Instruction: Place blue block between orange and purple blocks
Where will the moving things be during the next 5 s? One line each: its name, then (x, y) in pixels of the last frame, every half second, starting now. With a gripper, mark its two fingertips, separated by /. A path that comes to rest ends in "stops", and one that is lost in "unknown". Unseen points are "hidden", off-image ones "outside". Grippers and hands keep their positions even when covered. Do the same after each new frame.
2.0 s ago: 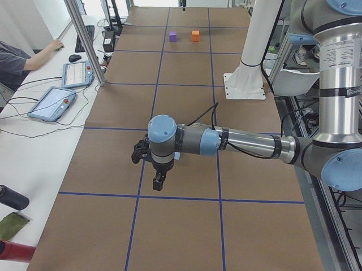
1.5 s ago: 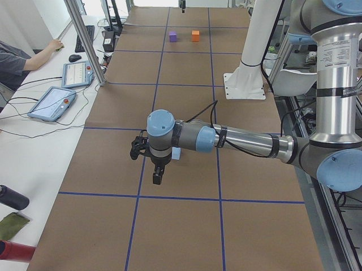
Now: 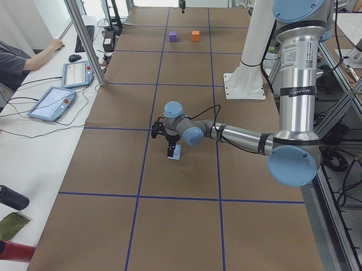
light blue block: (175, 152) (174, 153) (173, 132) (173, 110) (173, 91) (176, 87) (179, 83) stops
robot's left gripper: (171, 157)/(174, 144) (172, 159)/(175, 147) (173, 148)/(175, 140) (168, 116)/(169, 110) (174, 91)/(174, 85) (179, 84)/(179, 79) (179, 84)/(179, 76) (170, 84)/(172, 74) (157, 111)/(163, 99) (144, 157)/(155, 142) (155, 197)/(163, 177)
robot's right gripper: (184, 14)/(182, 9) (184, 14)/(182, 9) (184, 14)/(182, 9) (184, 13)/(182, 9) (184, 13)/(182, 9) (184, 14)/(182, 9) (184, 13)/(182, 8) (179, 15)/(177, 10) (174, 28)/(172, 23) (179, 48)/(177, 43) (182, 68)/(181, 61)

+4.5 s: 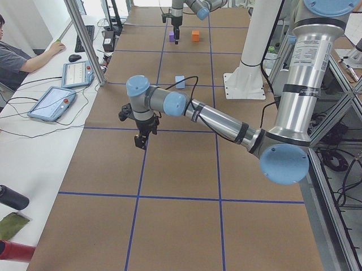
light blue block: (180, 82) (180, 82) (180, 82) (180, 82) (177, 76) (175, 68) (172, 48) (176, 40) (180, 32) (183, 31) (184, 36)
robot's left gripper: (144, 152)/(154, 138) (154, 195)/(162, 176) (160, 197)/(168, 177) (160, 197)/(168, 176) (160, 195)/(168, 174) (164, 196)/(171, 176) (168, 192)/(174, 171) (169, 190)/(174, 169) stops
robot's right gripper: (178, 46)/(177, 41) (182, 67)/(181, 60) (182, 83)/(181, 75) (182, 87)/(181, 79) (181, 86)/(181, 81) (176, 72)/(176, 68) (175, 46)/(174, 42) (181, 30)/(180, 26) (185, 29)/(184, 26) (184, 36)/(184, 33) (186, 39)/(186, 36)

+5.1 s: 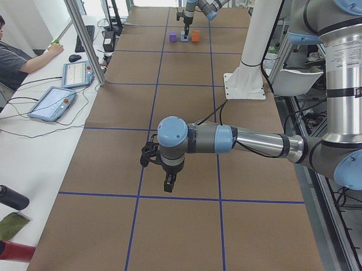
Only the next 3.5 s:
robot's right gripper: (186, 39)/(186, 36) (186, 38)/(186, 34) (184, 26)/(183, 21) (185, 9)/(184, 4) (188, 4)/outside stops

